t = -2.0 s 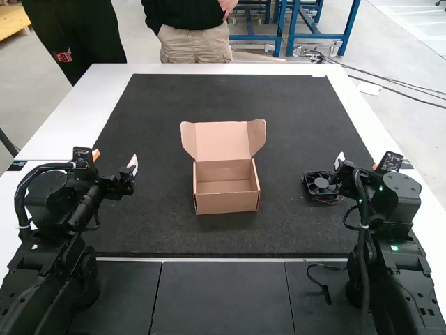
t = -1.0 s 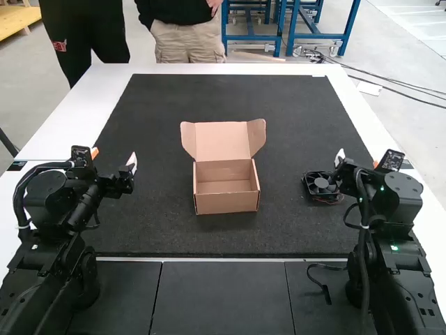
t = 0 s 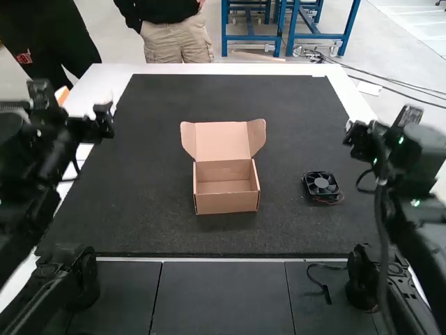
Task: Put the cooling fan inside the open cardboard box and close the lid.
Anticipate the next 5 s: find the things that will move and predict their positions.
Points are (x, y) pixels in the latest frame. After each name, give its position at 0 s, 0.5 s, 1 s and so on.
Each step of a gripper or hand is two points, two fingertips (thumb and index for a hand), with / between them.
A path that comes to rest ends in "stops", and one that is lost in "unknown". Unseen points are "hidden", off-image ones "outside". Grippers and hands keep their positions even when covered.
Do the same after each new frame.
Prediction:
left gripper: (111, 93)/(67, 87) (133, 83)/(96, 77) (170, 105)/(155, 100) (196, 115)/(193, 117) (195, 116)/(192, 117) (194, 114)/(191, 116) (193, 114)/(191, 116) (192, 121)/(190, 121) (191, 127)/(188, 126) (188, 135)/(186, 133) (183, 143)/(181, 141)
right gripper: (349, 121)/(387, 131) (355, 114)/(389, 127) (343, 132)/(376, 144) (334, 152)/(371, 160) (341, 165)/(376, 167) (338, 178)/(371, 179) (333, 181)/(366, 181) (334, 182)/(360, 183) (334, 183)/(354, 185) (336, 183)/(347, 186) (338, 181)/(342, 182)
human hand: (201, 2)/(199, 11) (181, 1)/(179, 8) outside outside outside outside outside outside outside outside outside

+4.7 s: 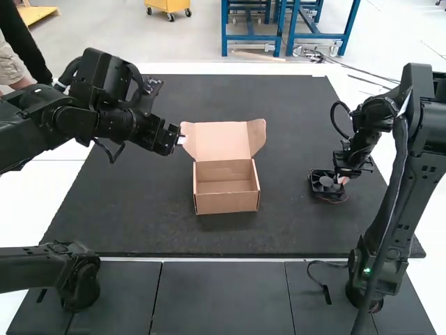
black cooling fan: (327, 184) (325, 181) (326, 168) (323, 152) (294, 147) (254, 153) (235, 163) (227, 170) (221, 174) (220, 171) (222, 179)
left gripper: (185, 140)/(183, 138) (182, 145)/(180, 143) (175, 155)/(174, 153) (168, 163)/(166, 160) (164, 167)/(162, 165) (162, 170)/(161, 168) (162, 172)/(160, 169) (159, 172)/(158, 169) (156, 172)/(155, 169) stops
right gripper: (339, 183)/(343, 184) (338, 179)/(342, 181) (341, 166)/(345, 168) (339, 151)/(343, 154) (309, 146)/(314, 149) (270, 151)/(275, 154) (251, 160)/(256, 162) (242, 166)/(247, 169) (235, 170)/(240, 172) (232, 166)/(237, 168) (233, 168)/(239, 171)

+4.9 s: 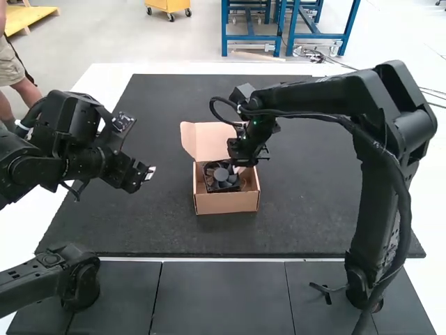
black cooling fan: (222, 178) (222, 183) (222, 187) stops
left gripper: (155, 170)/(154, 167) (156, 165)/(155, 162) (156, 160)/(156, 157) (159, 151)/(158, 148) (166, 141)/(166, 139) (176, 135)/(175, 133) (179, 132)/(178, 130) (182, 130)/(181, 128) (182, 130)/(181, 128) (183, 129)/(183, 127) (184, 127)/(183, 125)
right gripper: (233, 172)/(238, 174) (231, 156)/(243, 159) (228, 139)/(248, 145) (237, 131)/(250, 135) (248, 129)/(249, 132) (249, 125)/(250, 128) (245, 121)/(247, 124) (247, 121)/(248, 124) (253, 121)/(254, 124) stops

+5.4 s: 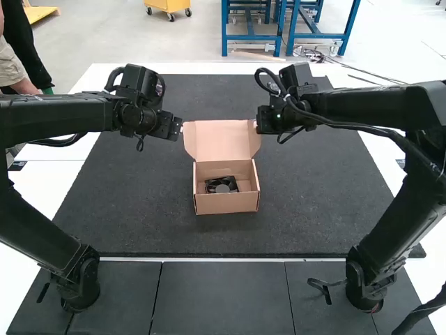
brown cardboard box: (224, 167) (225, 166) (225, 166) (225, 166) (224, 167) (225, 169) (225, 173) (226, 176) stops
left gripper: (184, 128)/(183, 126) (189, 132)/(188, 130) (193, 136)/(192, 134) (191, 139)/(190, 137) (192, 142)/(191, 139) (192, 147)/(192, 145) (193, 155)/(192, 153) (193, 163)/(192, 161) (192, 168)/(191, 166) (186, 163)/(185, 161) (187, 147)/(186, 145)
right gripper: (254, 124)/(254, 126) (254, 128)/(254, 131) (253, 135)/(254, 138) (251, 144)/(252, 147) (249, 150)/(250, 153) (249, 157)/(250, 159) (251, 164)/(251, 167) (252, 171)/(253, 174) (253, 178)/(254, 181) (252, 175)/(253, 178) (253, 159)/(254, 162)

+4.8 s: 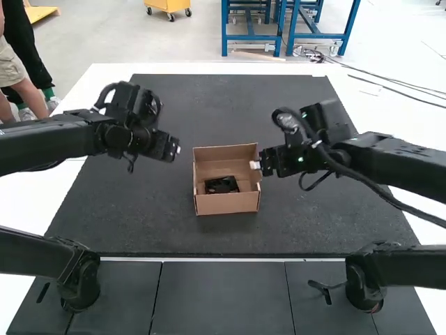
left gripper: (180, 150)/(180, 148) (196, 141)/(195, 139) (211, 133)/(210, 131) (216, 143)/(216, 141) (219, 155)/(218, 153) (220, 164)/(219, 162) (221, 172)/(220, 170) (220, 179)/(219, 177) (217, 175)/(216, 173) (201, 129)/(200, 127) (169, 96)/(159, 93)
right gripper: (250, 164)/(251, 167) (258, 152)/(259, 155) (267, 140)/(267, 143) (269, 135)/(269, 139) (269, 134)/(270, 137) (269, 134)/(270, 137) (269, 134)/(270, 138) (270, 137)/(271, 141) (270, 137)/(271, 141) (273, 125)/(274, 128) (294, 108)/(301, 112)

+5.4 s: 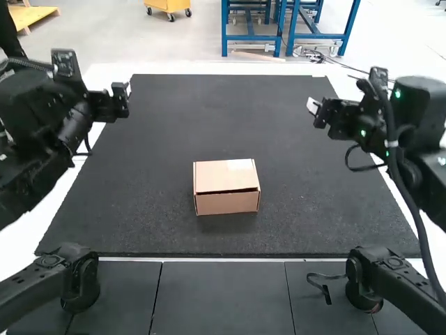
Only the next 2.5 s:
left gripper: (130, 85)/(87, 80) (117, 102)/(66, 95) (105, 119)/(45, 109) (116, 121)/(70, 117) (127, 135)/(89, 132) (134, 149)/(98, 146)
right gripper: (309, 98)/(338, 104) (317, 117)/(348, 121) (325, 135)/(359, 138) (328, 132)/(365, 135) (331, 147)/(368, 150) (333, 155)/(369, 159)

